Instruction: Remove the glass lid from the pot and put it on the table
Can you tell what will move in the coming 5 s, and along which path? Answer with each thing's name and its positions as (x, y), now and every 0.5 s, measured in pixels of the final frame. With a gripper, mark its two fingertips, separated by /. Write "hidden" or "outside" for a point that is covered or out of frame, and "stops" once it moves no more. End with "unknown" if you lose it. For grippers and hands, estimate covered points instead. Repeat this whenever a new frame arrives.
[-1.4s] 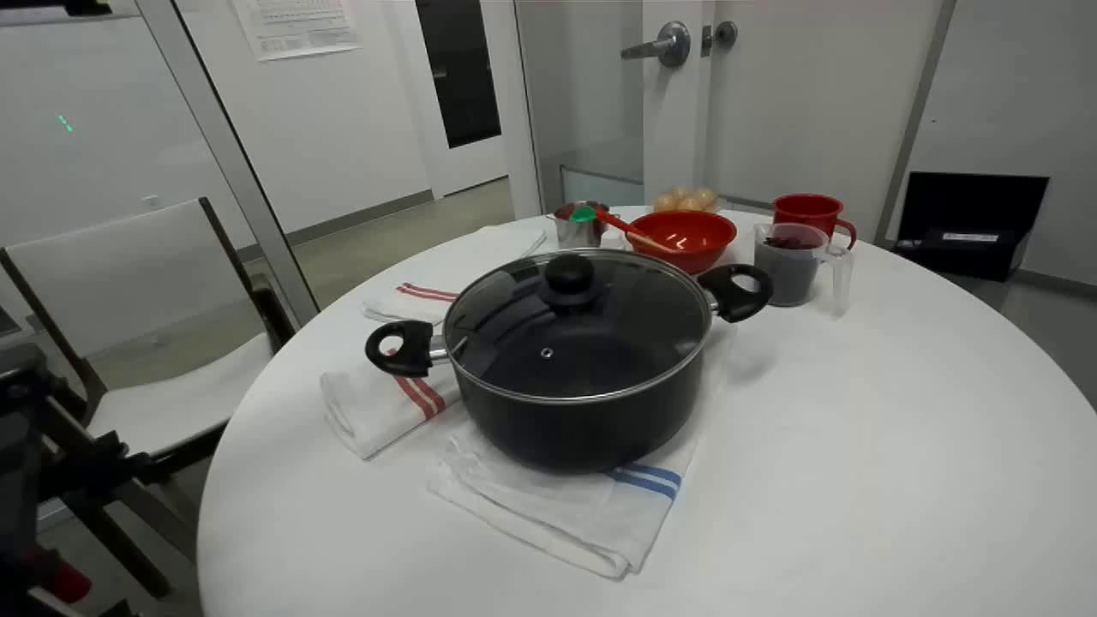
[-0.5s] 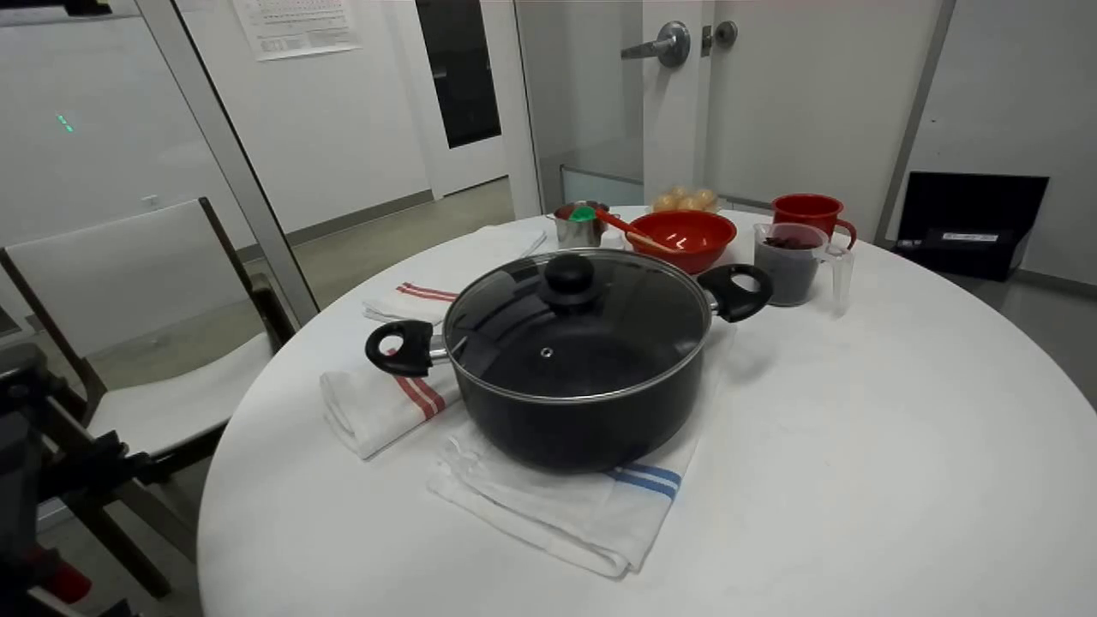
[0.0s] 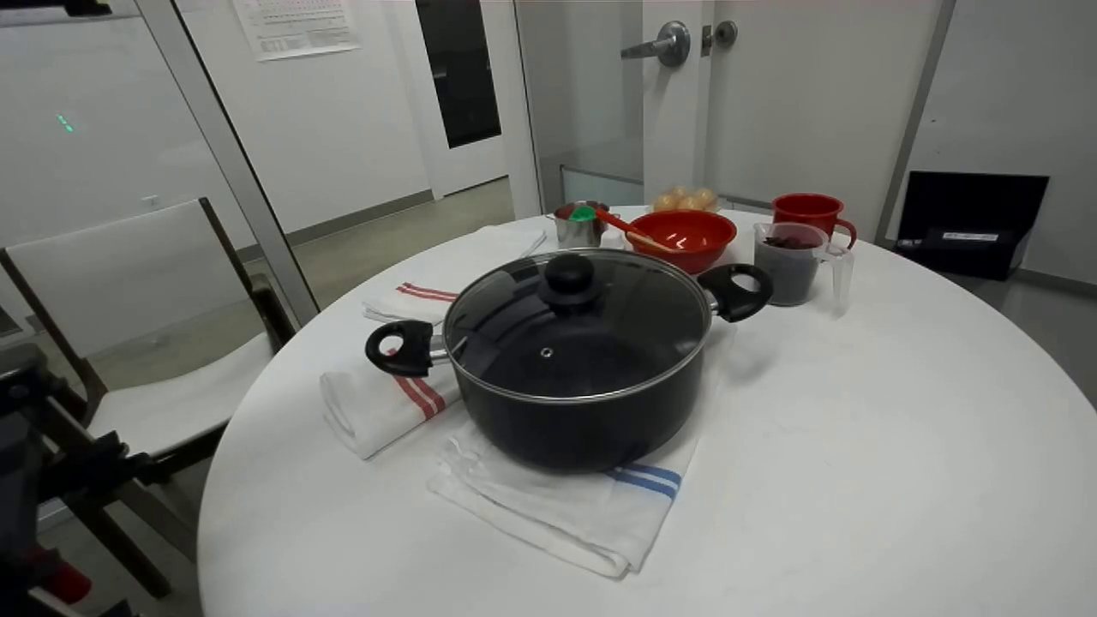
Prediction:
gripper: outside outside outside (600, 34)/(475, 50) (633, 115)/(518, 121) (631, 186)/(523, 184) (624, 233)/(523, 230) (610, 261)/(515, 255) (604, 281)/(512, 273) (597, 288)/(537, 283) (595, 286)/(545, 282)

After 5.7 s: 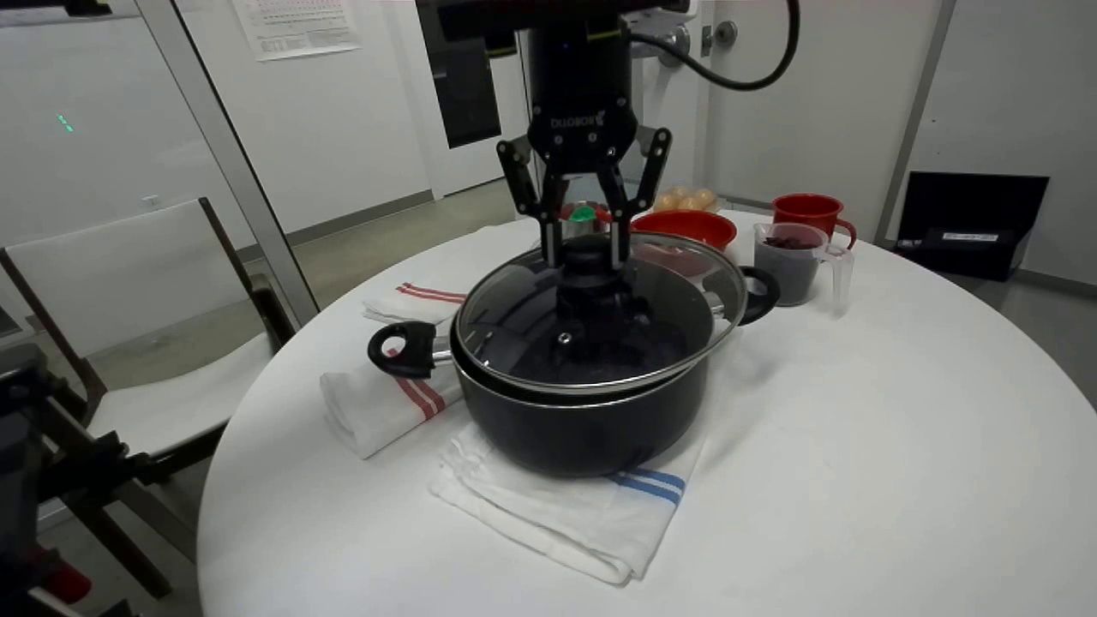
glass lid with black knob: (600, 310) (633, 259) (626, 202) (610, 144) (599, 143) (589, 157) (569, 173) (527, 184) (502, 199) (489, 229) (478, 269)
gripper: (614, 266)/(561, 267) (645, 212)/(588, 222) (639, 143)/(587, 161) (614, 96)/(571, 118) (593, 82)/(560, 105) (587, 115)/(561, 135) (567, 134)/(546, 153) (529, 150)/(505, 165) (510, 161)/(484, 176) (496, 196)/(470, 209) (486, 238)/(460, 251)

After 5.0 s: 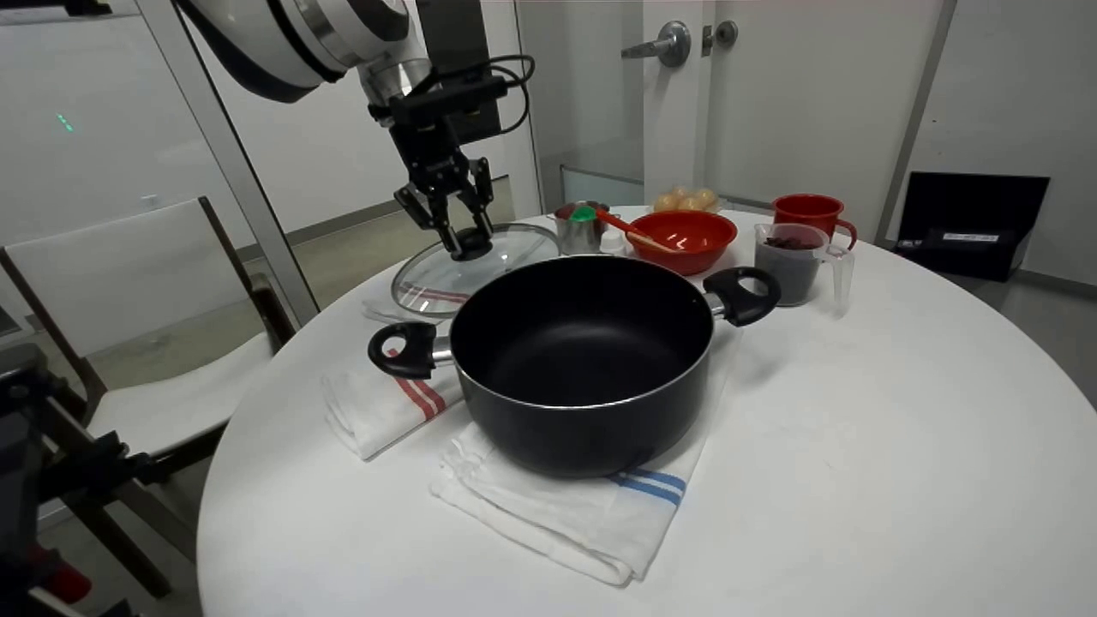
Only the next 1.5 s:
glass lid with black knob: (478, 269) (480, 282) (482, 295) (483, 303)
gripper: (486, 238)/(460, 251) (493, 268)/(469, 282) (495, 268)/(472, 284) (504, 254)/(461, 283)

